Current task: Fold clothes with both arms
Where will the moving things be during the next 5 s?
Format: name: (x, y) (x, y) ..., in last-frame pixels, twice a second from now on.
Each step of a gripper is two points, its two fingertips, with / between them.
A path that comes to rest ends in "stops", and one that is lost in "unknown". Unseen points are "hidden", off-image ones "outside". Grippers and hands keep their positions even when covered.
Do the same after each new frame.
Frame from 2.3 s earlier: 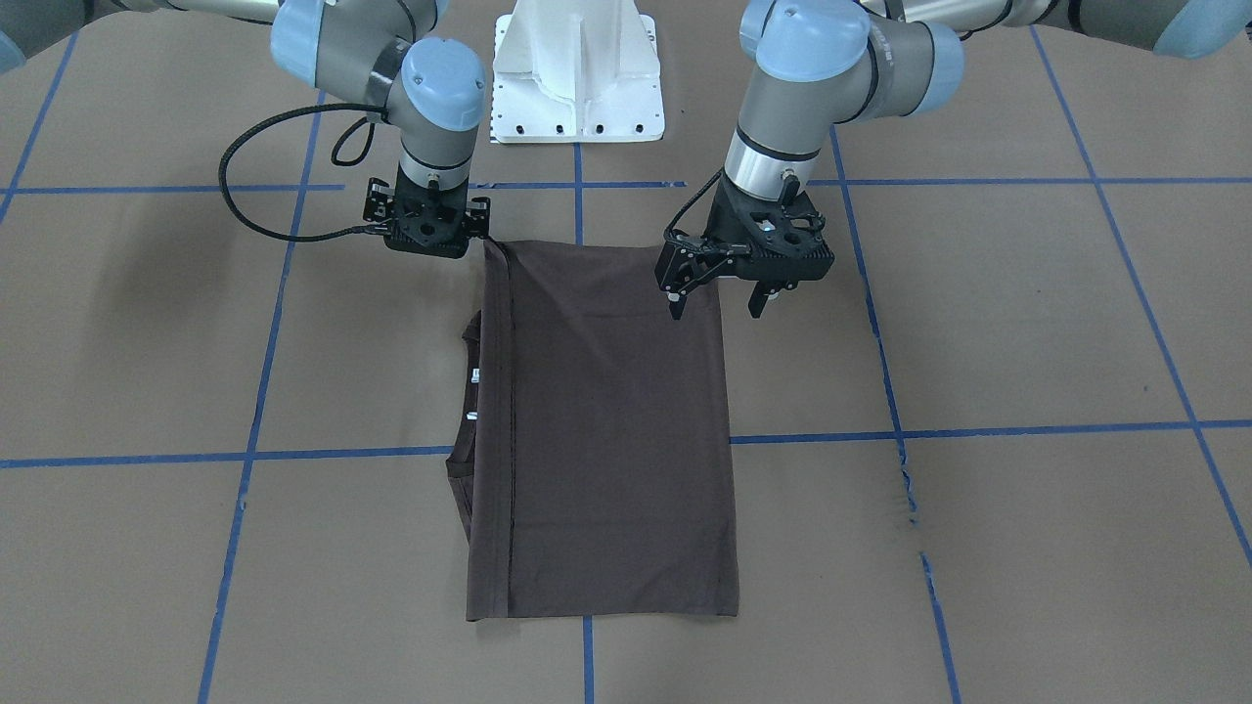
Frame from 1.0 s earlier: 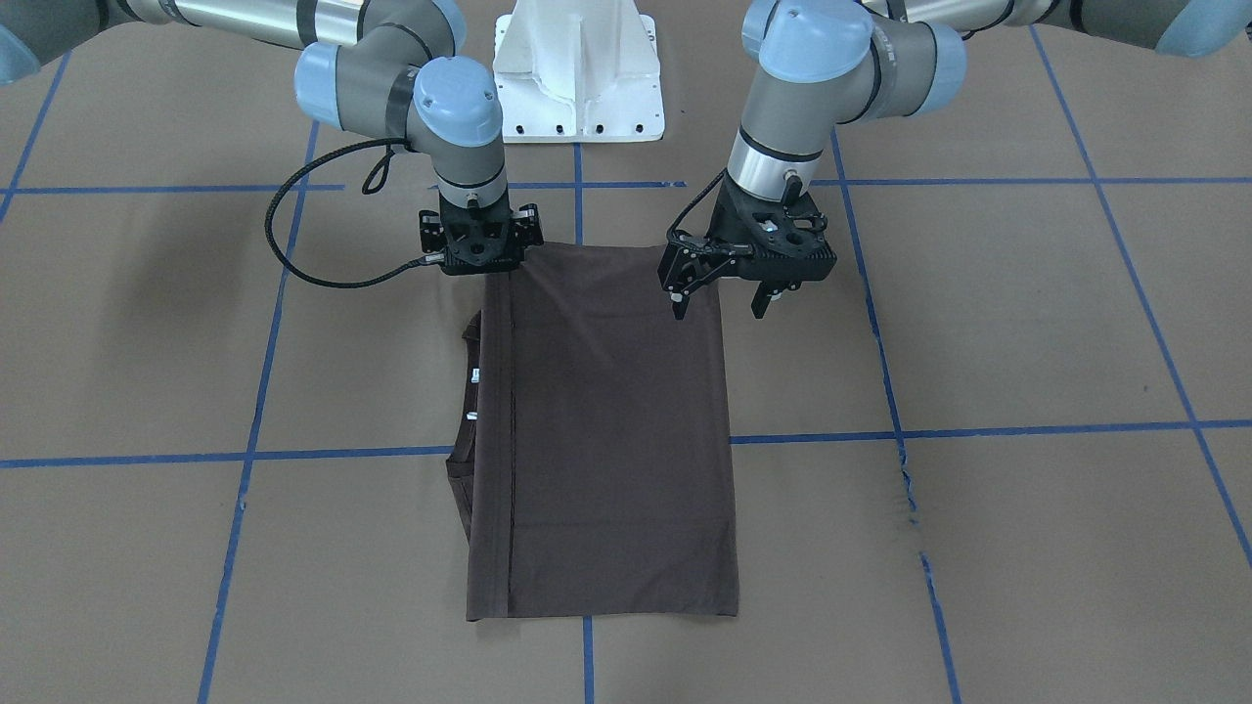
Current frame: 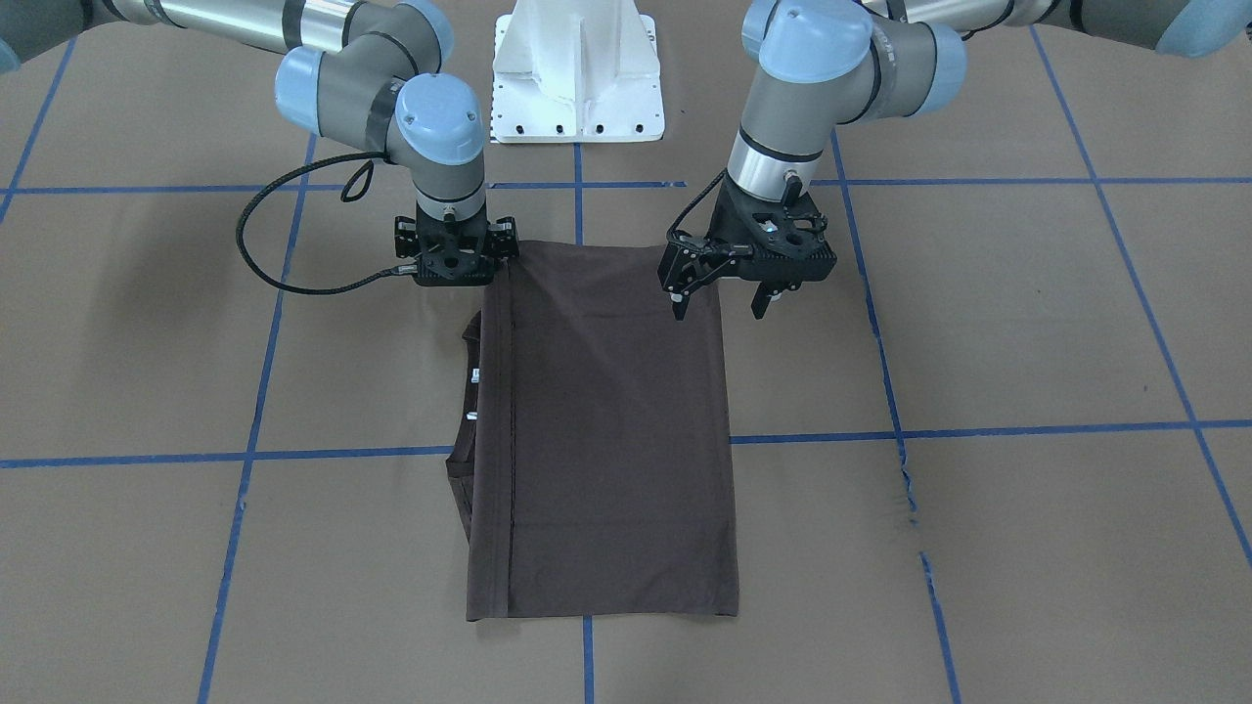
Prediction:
robot's right gripper: (494, 265)/(429, 266) (484, 268)/(419, 268) (511, 253)/(446, 259) (517, 243)/(454, 253) (511, 242)/(452, 251) (509, 244)/(449, 254) (505, 250)/(442, 259) stops

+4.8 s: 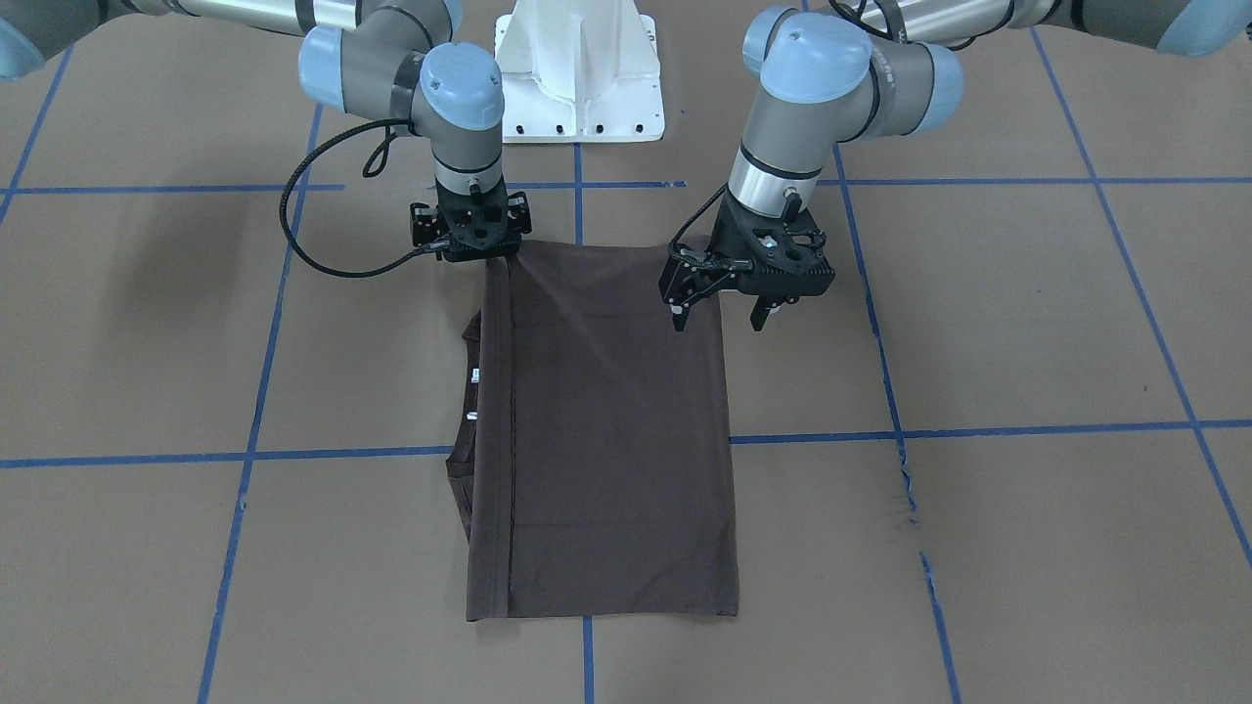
robot's right gripper: (504, 246)/(442, 255) (494, 254)/(431, 262) (478, 262)/(415, 268) (506, 263)/(442, 275) (504, 265)/(445, 279) (494, 257)/(448, 272) (500, 249)/(460, 263) (490, 254)/(472, 260) (487, 253)/(477, 257) (481, 250)/(480, 250) (445, 250)/(444, 250)

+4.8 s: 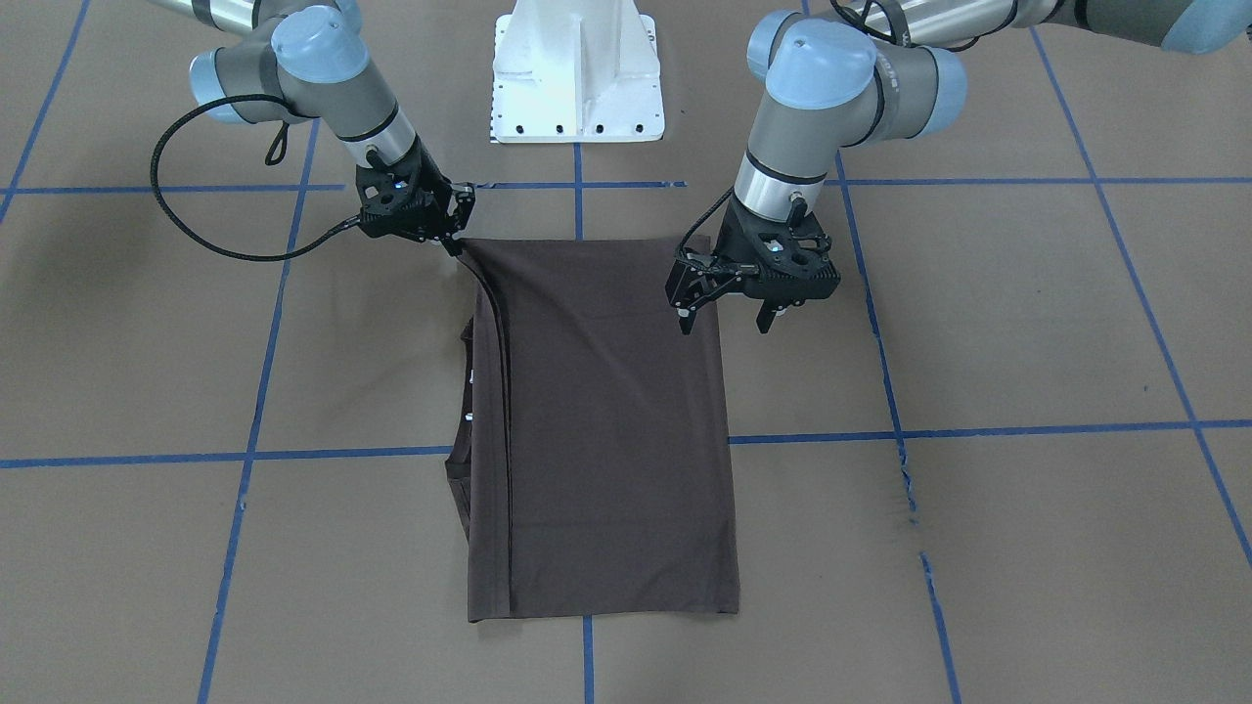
dark brown shirt: (597, 424) (579, 413) (570, 409) stops
robot's left gripper: (757, 330)/(686, 330) (758, 331)/(687, 331) (758, 331)/(687, 331) (758, 332)/(687, 332) (757, 333)/(686, 332) (757, 333)/(686, 332) (756, 332)/(685, 331) (751, 329)/(679, 327) (746, 324)/(674, 321) (745, 317)/(675, 317) (728, 271)/(675, 285)
robot's right gripper: (460, 251)/(459, 251) (441, 238)/(440, 238) (454, 219)/(430, 223) (482, 246)/(414, 253) (485, 290)/(418, 295) (479, 293)/(413, 297) (464, 302)/(397, 304) (423, 319)/(355, 320) (394, 341)/(319, 344) (432, 333)/(355, 340) (483, 267)/(409, 273)

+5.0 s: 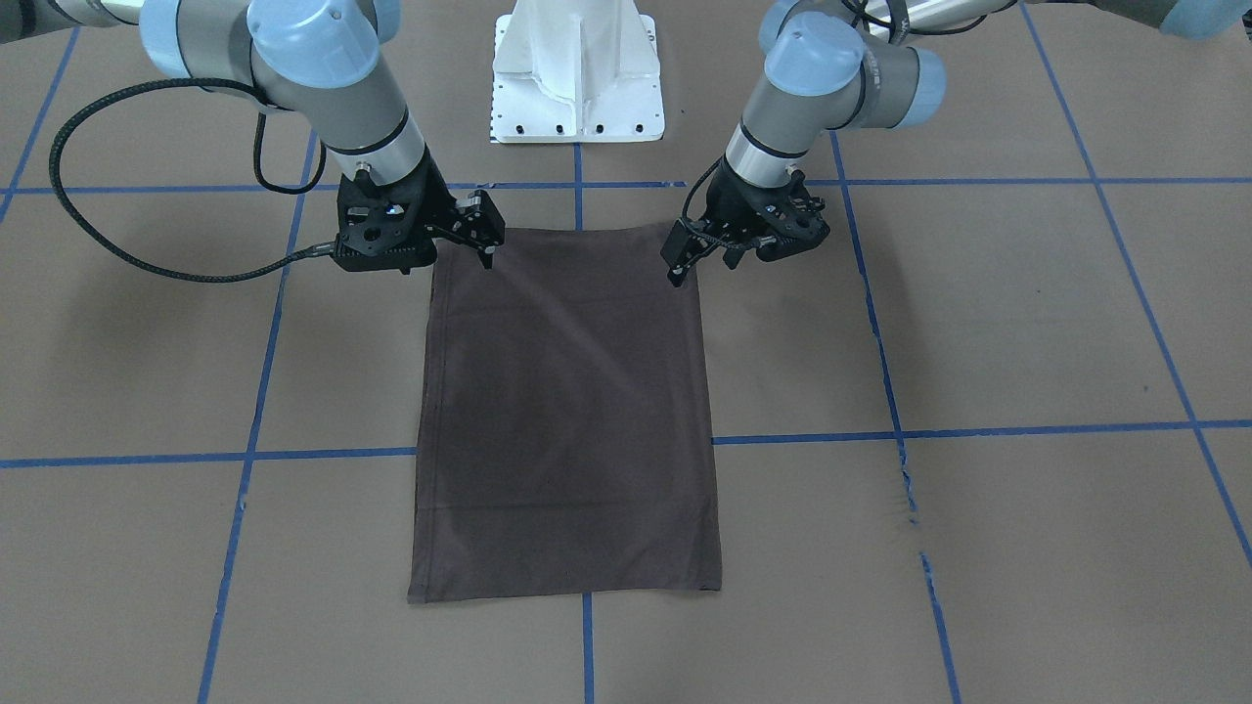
robot's left gripper: (724, 265)/(673, 280) (708, 222)/(663, 243) (701, 216)/(658, 238) (694, 228)/(653, 249) (692, 231)/(656, 250) (679, 238)/(668, 244) (669, 231)/(668, 232) stops
robot's right gripper: (486, 263)/(412, 269) (491, 252)/(417, 258) (491, 252)/(418, 258) (491, 252)/(417, 258) (490, 252)/(416, 258) (489, 253)/(415, 259) (488, 253)/(415, 258) (507, 238)/(443, 225) (511, 243)/(461, 217) (495, 267)/(447, 238) (493, 270)/(446, 241)

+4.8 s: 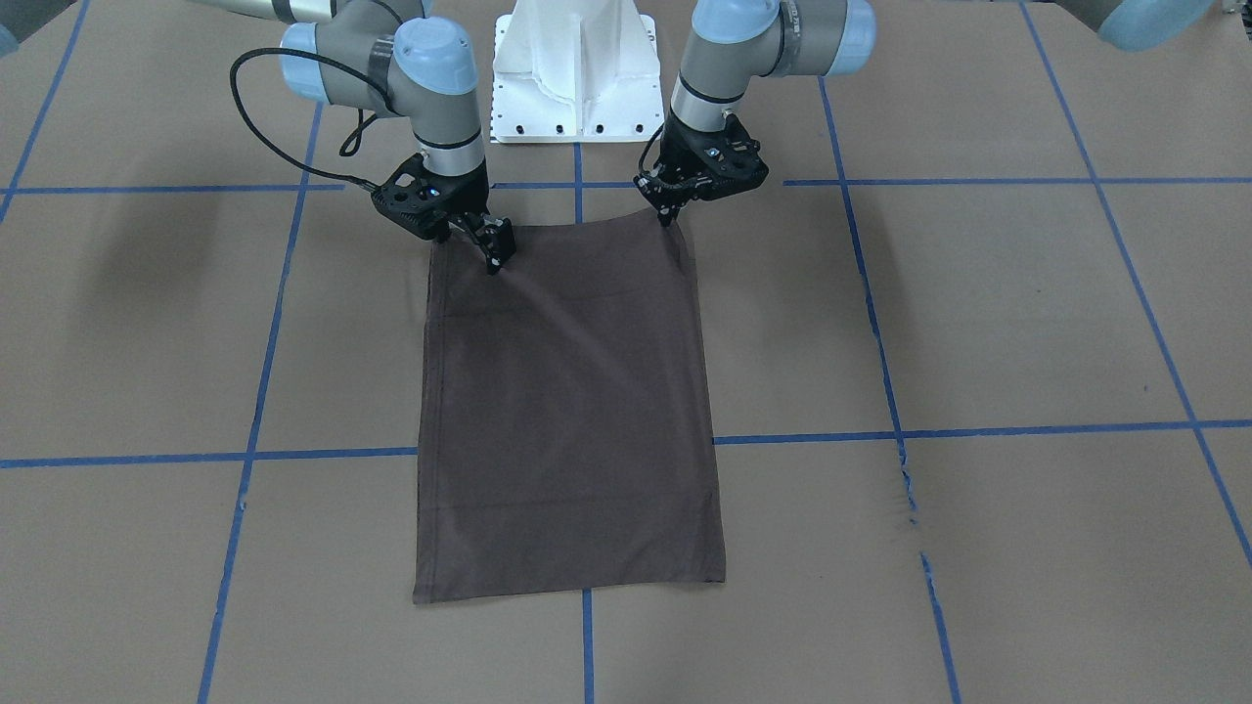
dark brown shirt: (567, 405) (567, 405) (567, 405) (567, 403) (564, 399) (562, 394) (560, 390) (570, 356) (589, 323) (600, 356) (610, 389)
robot's left gripper: (666, 223)/(664, 223) (667, 223)/(665, 224) (667, 223)/(665, 224) (666, 223)/(665, 223) (666, 223)/(665, 223) (666, 223)/(665, 223) (664, 221)/(663, 221) (654, 175)/(652, 175) (654, 104)/(653, 104) (667, 148)/(665, 148) (724, 370)/(723, 370)
robot's right gripper: (493, 270)/(446, 241) (492, 267)/(445, 238) (495, 257)/(448, 227) (496, 251)/(449, 222) (496, 247)/(456, 223) (493, 242)/(471, 230) (496, 236)/(495, 235) (502, 208)/(501, 208) (501, 170)/(500, 169) (506, 210)/(505, 210) (521, 384)/(520, 384)

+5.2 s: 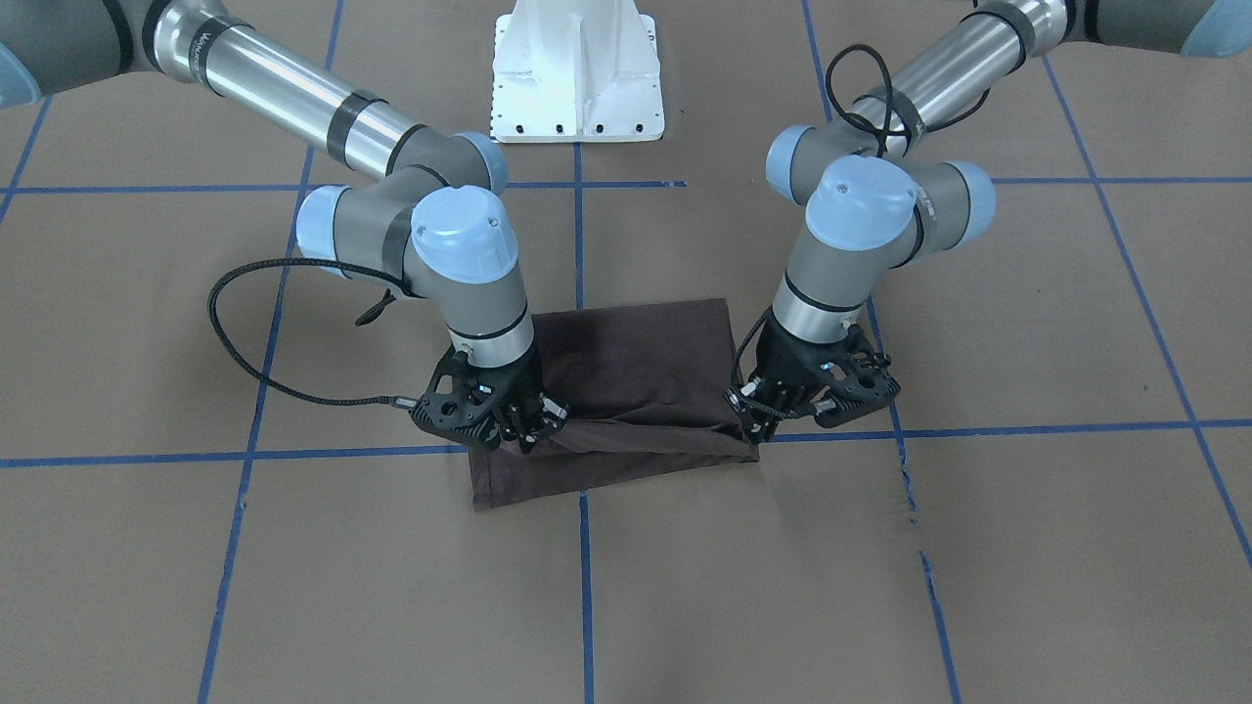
robot's left gripper: (756, 432)/(751, 433) (803, 463)/(756, 476) (908, 461)/(839, 472) outside/(1217, 439) outside outside outside outside outside stops
robot's right gripper: (526, 439)/(525, 438) (514, 520)/(467, 504) (399, 575)/(316, 556) outside outside outside outside outside outside outside outside

